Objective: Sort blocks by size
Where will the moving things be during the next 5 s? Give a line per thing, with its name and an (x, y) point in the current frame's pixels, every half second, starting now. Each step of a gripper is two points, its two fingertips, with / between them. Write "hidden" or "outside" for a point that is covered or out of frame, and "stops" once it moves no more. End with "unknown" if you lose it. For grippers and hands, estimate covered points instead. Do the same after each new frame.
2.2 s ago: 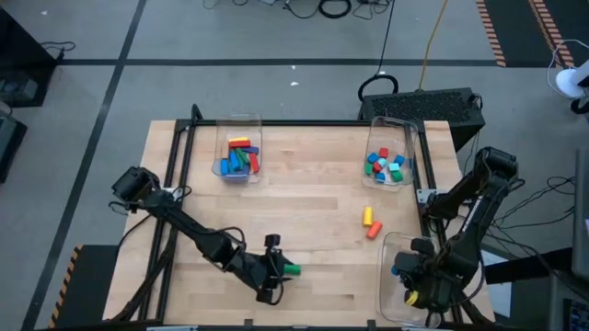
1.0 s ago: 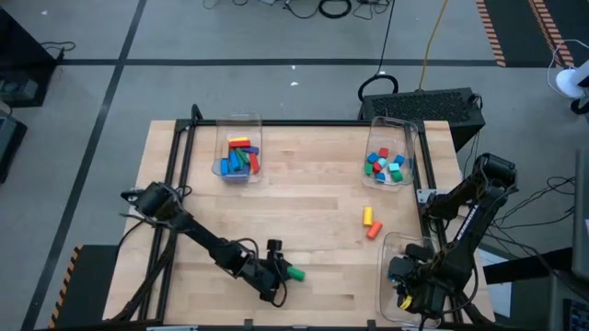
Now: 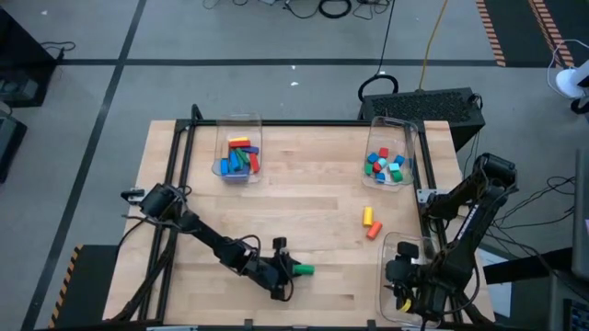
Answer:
green cylinder block: (304, 269) (313, 268) (321, 267) (327, 266) (329, 265) (331, 264) (348, 261) (388, 255) (402, 260) hidden hidden
robot's left gripper: (301, 265)/(301, 274) (313, 261)/(313, 270) (320, 263)/(319, 272) (325, 262)/(325, 271) (328, 260)/(328, 269) (328, 260)/(328, 269) (324, 248)/(325, 265) (324, 244)/(326, 262) (319, 236)/(323, 252) (319, 231)/(324, 247) (320, 229)/(325, 245)
robot's right gripper: (386, 286)/(386, 271) (354, 266)/(357, 251) (333, 274)/(332, 258) (333, 273)/(332, 254) (332, 273)/(331, 257) (331, 269)/(331, 260) (348, 267)/(347, 259) (387, 257)/(387, 248) (404, 267)/(405, 258) (400, 268)/(401, 252) (369, 228)/(376, 215)

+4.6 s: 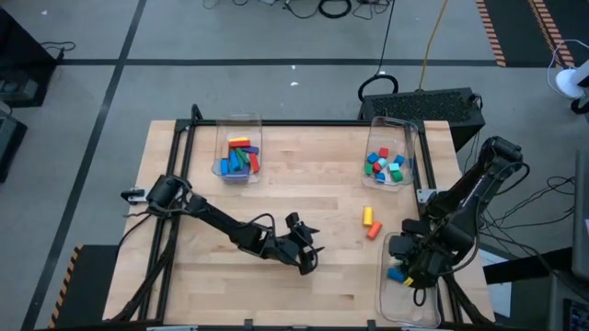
robot's left gripper: (320, 231)/(325, 247) (319, 230)/(325, 246) (325, 241)/(327, 257) (341, 223)/(346, 237) (347, 193)/(357, 203) (348, 201)/(356, 213) (326, 195)/(334, 208) (304, 192)/(313, 204) stops
robot's right gripper: (396, 267)/(397, 251) (366, 221)/(374, 209) (351, 214)/(358, 202) (360, 217)/(366, 205) (359, 217)/(366, 206) (378, 209)/(387, 200) (369, 207)/(379, 201) (363, 211)/(374, 206) (361, 216)/(367, 213) (355, 217)/(360, 213) (356, 224)/(359, 220)

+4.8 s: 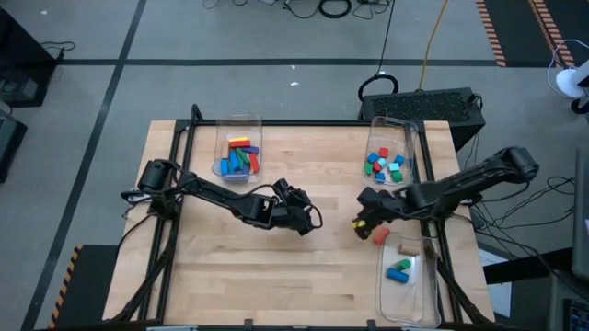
yellow cylinder block: hidden hidden (423, 264) hidden hidden (416, 272) (415, 272) (412, 273) (419, 274) (416, 274) (412, 275)
blue cylinder block: (397, 276) (397, 276) (397, 276) (394, 279) (390, 285) (387, 288) (388, 288) (395, 292) (392, 296) stops
robot's right gripper: (353, 220)/(357, 216) (365, 237)/(366, 232) (399, 271)/(400, 266) (403, 266)/(407, 258) (391, 272)/(391, 261) (368, 279)/(369, 269) (369, 283)/(369, 272) (390, 292)/(390, 281) (373, 282)/(371, 270) (365, 235)/(363, 225) (377, 231)/(371, 218)

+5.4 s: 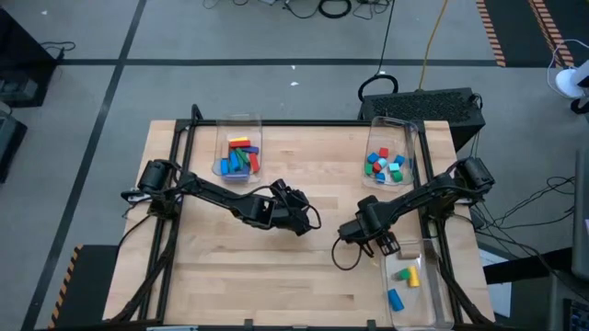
robot's right gripper: (385, 238)/(379, 225) (370, 235)/(364, 221) (366, 222)/(373, 211) (370, 232)/(379, 217) (377, 237)/(391, 223) (374, 242)/(389, 229) (376, 244)/(391, 232) (373, 243)/(384, 234) (358, 240)/(365, 228) (379, 241)/(381, 225) (388, 248)/(390, 230)

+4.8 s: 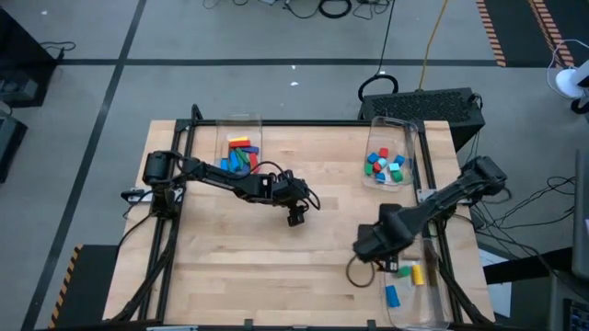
orange cylinder block: hidden (393, 242) (404, 255) (391, 266) stops
clear container with long blocks: (238, 148) (238, 148) (238, 148) (238, 148) (238, 148) (238, 148) (238, 148) (238, 148) (238, 148) (226, 149) (212, 151)
robot's left gripper: (304, 193)/(307, 207) (305, 194)/(308, 208) (304, 194)/(308, 209) (304, 194)/(308, 209) (305, 194)/(308, 208) (303, 194)/(307, 208) (303, 194)/(306, 208) (297, 194)/(300, 208) (289, 171)/(294, 184) (266, 148)/(275, 158) (247, 148)/(256, 158)
robot's right gripper: (386, 249)/(387, 231) (395, 249)/(399, 231) (411, 265)/(416, 247) (403, 277)/(406, 256) (390, 240)/(396, 221) (390, 206)/(396, 196) (403, 184)/(404, 183) (414, 174)/(414, 174) (400, 171)/(400, 171) (393, 176)/(393, 176) (392, 180)/(392, 179)

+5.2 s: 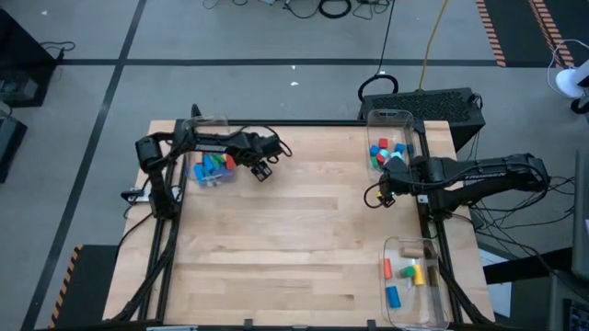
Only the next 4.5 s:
robot's left gripper: (247, 153)/(256, 164) (270, 185)/(276, 199) (235, 194)/(244, 206) (211, 184)/(221, 195) (197, 180)/(209, 189) (220, 180)/(231, 189) (272, 191)/(278, 206) (283, 195)/(286, 209) (277, 185)/(279, 192) (275, 182)/(275, 184)
robot's right gripper: (392, 180)/(392, 180) (392, 179)/(392, 179) (390, 180)/(390, 180) (388, 181)/(388, 180) (387, 184)/(387, 184) (358, 195)/(358, 195) (336, 215)/(336, 215) (348, 222)/(348, 222) (374, 205)/(374, 204) (382, 191)/(382, 191)

